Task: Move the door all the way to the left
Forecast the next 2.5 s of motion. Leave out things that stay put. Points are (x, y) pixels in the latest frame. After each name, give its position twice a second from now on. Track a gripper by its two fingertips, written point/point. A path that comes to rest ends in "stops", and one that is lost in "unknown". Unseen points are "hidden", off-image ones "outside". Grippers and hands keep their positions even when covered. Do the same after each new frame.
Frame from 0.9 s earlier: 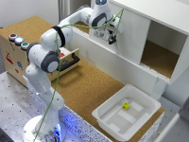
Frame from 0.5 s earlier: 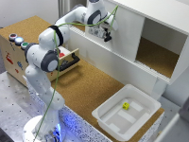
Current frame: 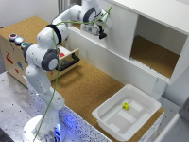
white sliding cabinet door: (107, 24) (103, 21) (96, 19) (94, 18) stops
gripper: (103, 27)/(101, 26) (99, 25)/(96, 24) (92, 22)/(90, 21) (90, 21)/(87, 20) (90, 21)/(87, 20) (93, 22)/(85, 20)

